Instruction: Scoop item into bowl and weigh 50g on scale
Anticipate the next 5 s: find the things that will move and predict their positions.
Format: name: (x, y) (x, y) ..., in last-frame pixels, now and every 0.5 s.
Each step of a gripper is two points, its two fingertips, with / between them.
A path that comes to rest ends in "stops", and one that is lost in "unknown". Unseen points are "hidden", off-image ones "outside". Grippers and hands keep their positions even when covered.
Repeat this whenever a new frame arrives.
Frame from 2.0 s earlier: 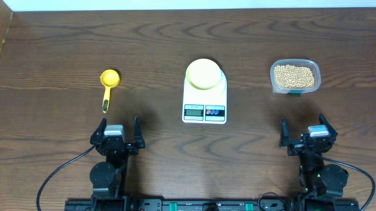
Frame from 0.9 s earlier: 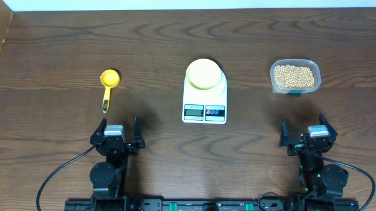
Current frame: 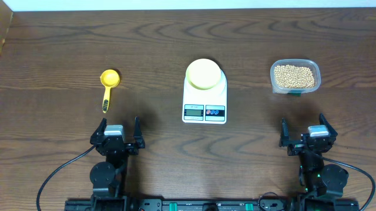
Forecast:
robot's left gripper: (107, 119)/(136, 119) (107, 119)/(136, 119) (107, 119)/(136, 119) (107, 119)/(136, 119) (105, 118)/(135, 117) (101, 97)/(132, 97) (102, 84)/(133, 84) (102, 81)/(133, 81) (95, 58)/(125, 56) (87, 62)/(104, 61) (101, 74)/(113, 73)

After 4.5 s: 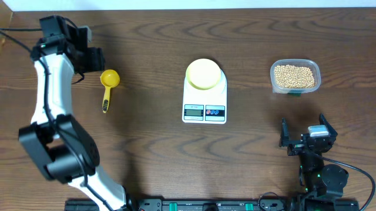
yellow measuring scoop: (109, 86) (109, 86) (109, 86) (109, 83) (109, 70) (108, 57) (110, 45) (112, 44) (137, 29) (164, 28) (188, 31)
robot's left gripper: (87, 62)/(104, 61) (101, 74)/(113, 73) (103, 75)/(108, 75) (103, 77)/(108, 77) (104, 75)/(105, 75) (99, 63)/(100, 62) (99, 51)/(99, 50) (103, 50)/(103, 49) (127, 33)/(127, 32) (155, 31)/(155, 30) (175, 35)/(176, 34)
robot's right gripper: (283, 119)/(318, 115) (283, 119)/(318, 115) (283, 119)/(318, 115) (283, 119)/(318, 115) (283, 119)/(318, 115) (283, 119)/(318, 115) (283, 119)/(318, 115) (286, 117)/(322, 114) (283, 112)/(318, 106) (270, 74)/(298, 60) (233, 46)/(248, 29)

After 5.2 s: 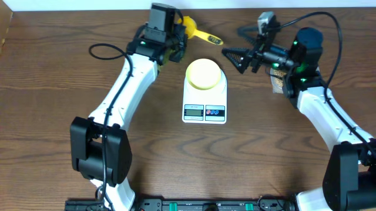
yellow measuring scoop: (197, 32) (204, 38) (211, 44) (216, 46) (216, 47) (231, 40) (255, 33) (250, 49) (268, 57) (293, 60) (308, 61)
robot's left gripper: (186, 38)/(186, 37) (194, 47)/(195, 46) (201, 50)/(201, 49) (206, 53)/(207, 52) (206, 55)/(207, 52) (194, 57)/(204, 34) (166, 36)/(186, 28) (133, 28)/(155, 21) (98, 19)/(120, 10) (150, 53)/(152, 53) (185, 106)/(186, 107)
robot's right gripper: (222, 51)/(235, 34) (231, 42)/(243, 39) (217, 47)/(225, 45) (216, 49)/(222, 48) (218, 49)/(218, 49) (231, 43)/(231, 43) (259, 34)/(259, 34) (252, 50)/(252, 50) (261, 63)/(261, 63) (306, 60)/(306, 60) (309, 64)/(309, 64)

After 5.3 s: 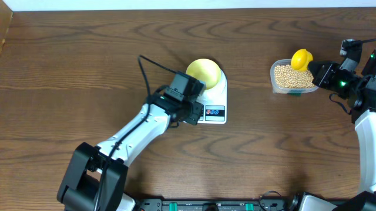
robot's left gripper: (196, 110)/(197, 111) (203, 106)/(204, 107) (211, 112)/(211, 113) (212, 110)/(212, 111) (209, 107)/(210, 108) (209, 107)/(210, 108) (209, 109)/(210, 109) stops

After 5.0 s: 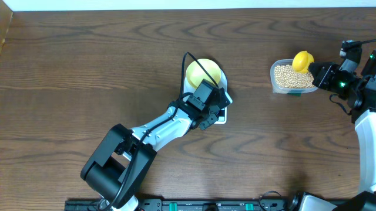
yellow measuring scoop: (308, 64) (308, 64) (309, 64) (309, 64) (310, 64) (313, 66) (320, 63) (331, 59) (340, 59) (328, 69) (320, 75)
robot's left gripper: (210, 111)/(210, 112) (210, 111)/(210, 112) (208, 109)/(208, 109) (207, 107)/(208, 108) (158, 67)/(159, 68) (148, 68)/(149, 69) (167, 83)/(168, 84) (130, 52)/(131, 52) (127, 47)/(128, 47) (161, 62)/(162, 62) (205, 99)/(206, 99)
robot's right gripper: (310, 66)/(310, 66) (310, 66)/(310, 66) (311, 66)/(311, 66) (311, 66)/(311, 66) (311, 65)/(311, 65) (315, 66)/(315, 66) (316, 70)/(316, 70) (330, 60)/(330, 60) (342, 57)/(342, 57) (325, 69)/(325, 69) (319, 77)/(319, 77)

